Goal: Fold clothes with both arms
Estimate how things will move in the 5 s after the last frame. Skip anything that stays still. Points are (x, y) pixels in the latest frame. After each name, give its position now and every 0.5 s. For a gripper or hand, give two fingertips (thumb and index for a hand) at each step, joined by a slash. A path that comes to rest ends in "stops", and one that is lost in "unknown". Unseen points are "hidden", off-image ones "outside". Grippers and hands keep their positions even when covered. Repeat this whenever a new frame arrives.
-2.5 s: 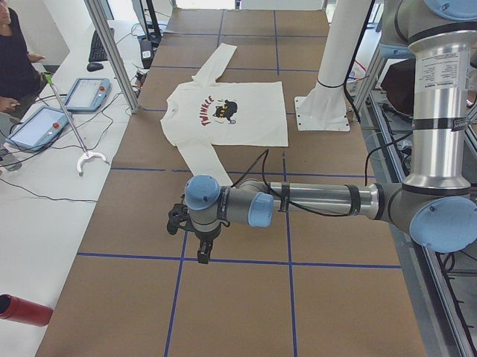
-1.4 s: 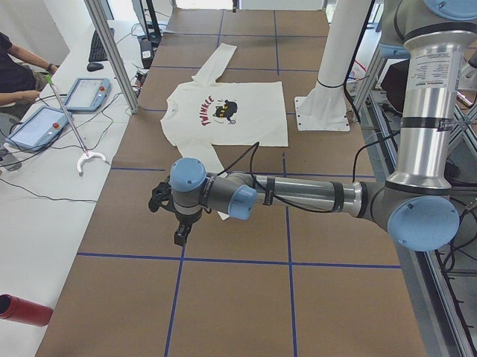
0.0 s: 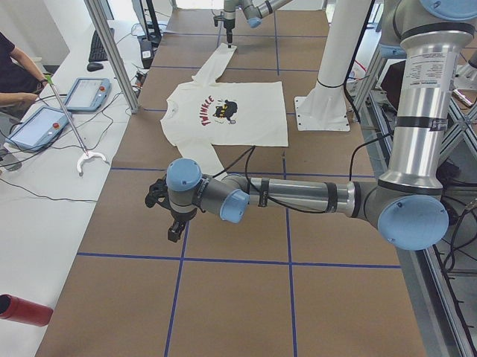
robot's right gripper: (230, 48)/(229, 41) (231, 49)/(230, 43) (232, 49)/(231, 43) (231, 49)/(230, 44) (228, 46)/(228, 45) (225, 45)/(225, 45) (212, 51)/(212, 51) (194, 69)/(194, 69) (182, 94)/(182, 94) (193, 115)/(193, 115) (195, 125)/(196, 124)

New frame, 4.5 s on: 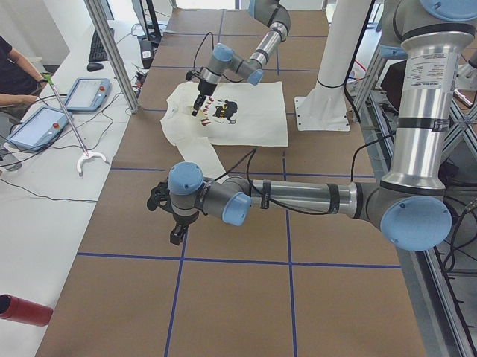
robot's left gripper: (180, 239)/(192, 216) (180, 239)/(192, 217) (180, 239)/(192, 216) (186, 223)/(192, 200) (214, 210)/(213, 190) (229, 214)/(224, 195) (232, 219)/(227, 201) (233, 220)/(229, 203) (232, 215)/(229, 207) (231, 205)/(231, 205) (224, 178)/(224, 178)
robot's right gripper: (194, 116)/(194, 116) (195, 125)/(196, 124) (194, 126)/(197, 119) (196, 106)/(200, 98) (199, 70)/(201, 62) (202, 53)/(203, 46) (202, 52)/(204, 46) (202, 52)/(204, 45) (202, 52)/(204, 45) (203, 52)/(204, 45) (211, 50)/(213, 43)

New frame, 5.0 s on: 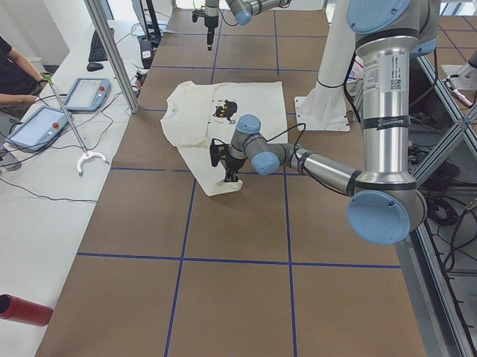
robot's left gripper: (226, 181)/(226, 181) (194, 135)/(194, 134) (190, 78)/(190, 77) (193, 73)/(193, 72) (197, 75)/(196, 74) (202, 78)/(201, 72) (200, 85)/(200, 71) (212, 103)/(213, 89) (228, 114)/(232, 98) (232, 112)/(235, 96) (233, 110)/(237, 94)
robot's right gripper: (210, 51)/(212, 44) (224, 47)/(225, 39) (228, 46)/(229, 39) (228, 46)/(229, 39) (227, 47)/(228, 40) (226, 48)/(228, 41) (223, 51)/(225, 44) (232, 62)/(235, 55) (252, 78)/(255, 71) (270, 85)/(272, 78) (276, 87)/(279, 80)

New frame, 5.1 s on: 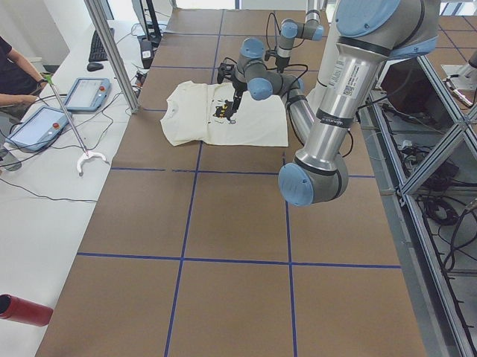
human hand on the right: (38, 89)/(34, 94) (38, 89)/(34, 94) (38, 89)/(34, 94) outside outside outside outside outside (53, 72)/(57, 71) stops
robot's left gripper: (234, 109)/(237, 93) (234, 109)/(237, 93) (239, 114)/(241, 98) (270, 132)/(267, 118) (289, 145)/(284, 133) (292, 148)/(287, 136) (290, 150)/(285, 138) (289, 150)/(284, 140) (287, 149)/(284, 142) stops
robot's right gripper: (276, 87)/(279, 80) (277, 86)/(278, 84) (278, 82)/(278, 82) (278, 78)/(278, 78) (278, 77)/(278, 77) (278, 77)/(278, 77) (276, 77)/(277, 76) stops

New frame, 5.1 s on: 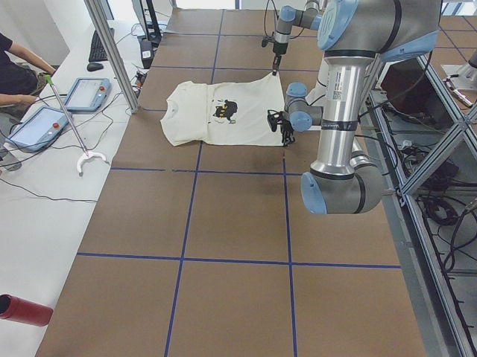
cream long-sleeve shirt with cat print: (225, 113) (225, 113) (224, 112) (231, 111) (239, 110) (248, 109) (241, 110) (233, 112) (228, 112) (225, 112) (223, 112)
robot's left gripper: (285, 146)/(283, 143) (285, 146)/(284, 143) (284, 143)/(284, 143) (288, 129)/(288, 129) (302, 114)/(302, 113) (310, 109)/(310, 108) (289, 109)/(289, 108) (261, 119)/(261, 119) (242, 120)/(242, 120) (219, 127)/(219, 127) (208, 136)/(208, 135)
robot's right gripper: (274, 75)/(274, 75) (274, 75)/(274, 75) (274, 75)/(274, 74) (275, 72)/(275, 72) (292, 61)/(292, 61) (292, 57)/(292, 57) (269, 59)/(269, 59) (244, 62)/(244, 62) (228, 61)/(228, 61) (210, 66)/(210, 66) (206, 69)/(206, 69)

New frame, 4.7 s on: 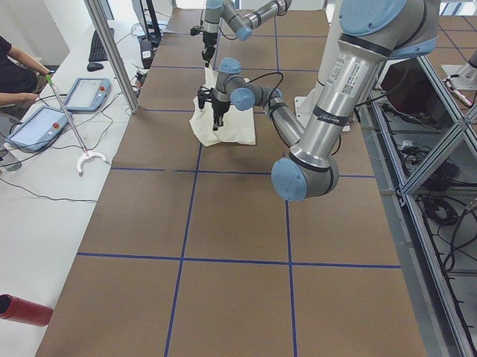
cream long-sleeve shirt with cat print: (224, 112) (223, 112) (223, 112) (223, 113) (223, 113) (223, 113) (223, 113) (225, 112) (230, 108) (243, 104) (257, 100)
robot's left gripper: (214, 131)/(214, 130) (206, 136)/(205, 136) (204, 135)/(204, 135) (202, 135)/(201, 127) (208, 127)/(205, 113) (209, 123)/(207, 109) (209, 123)/(207, 109) (209, 123)/(207, 108) (211, 122)/(209, 107) (220, 119)/(217, 105) (239, 118)/(235, 104)
robot's right gripper: (207, 67)/(207, 67) (206, 70)/(207, 70) (207, 73)/(208, 72) (210, 75)/(215, 70) (236, 78)/(240, 72) (248, 81)/(250, 74) (250, 85)/(252, 79) (250, 83)/(250, 82) (264, 76)/(264, 76) (299, 72)/(299, 71) (299, 75)/(301, 70)

